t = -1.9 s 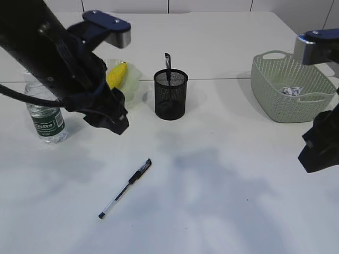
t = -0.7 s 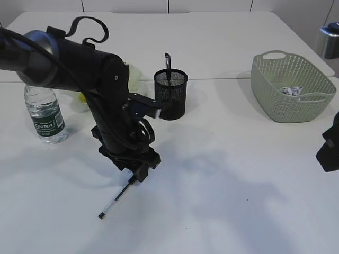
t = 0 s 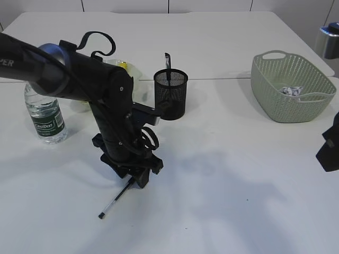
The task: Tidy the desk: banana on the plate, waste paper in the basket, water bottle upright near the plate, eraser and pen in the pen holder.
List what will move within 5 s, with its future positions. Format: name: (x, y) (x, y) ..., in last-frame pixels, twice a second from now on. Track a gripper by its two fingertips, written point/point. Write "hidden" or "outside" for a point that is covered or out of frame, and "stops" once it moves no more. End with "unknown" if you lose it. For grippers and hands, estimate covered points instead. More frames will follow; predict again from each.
black and clear pen: (126, 188) (126, 188) (129, 177) (141, 125) (162, 62) (174, 41) (175, 39) (171, 48) (166, 57) (161, 65) (166, 76)
robot's left gripper: (135, 180)/(151, 188) (140, 182)/(148, 186) (144, 181)/(146, 182) (155, 119)/(157, 119) (175, 44)/(177, 45) (185, 21)/(187, 21) (182, 31)/(184, 31) (173, 39)/(174, 40) (172, 50)/(173, 50) (166, 56)/(168, 56) (161, 55)/(173, 56)
robot's right gripper: (324, 166)/(338, 160) (326, 166)/outside (327, 165)/outside (327, 165)/outside (331, 166)/outside (337, 164)/outside (338, 163)/outside (337, 164)/outside (336, 165)/outside stops

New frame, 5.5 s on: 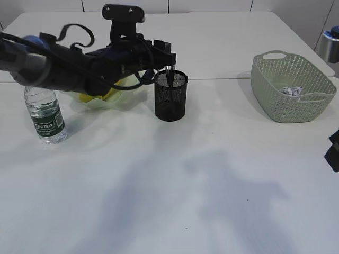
robot's left gripper: (159, 51)/(174, 52) (140, 55)/(152, 56) (58, 39)/(71, 39) outside outside stops
robot's right gripper: (334, 166)/outside (330, 161)/outside (321, 147)/(335, 141) (326, 137)/outside outside outside outside stops

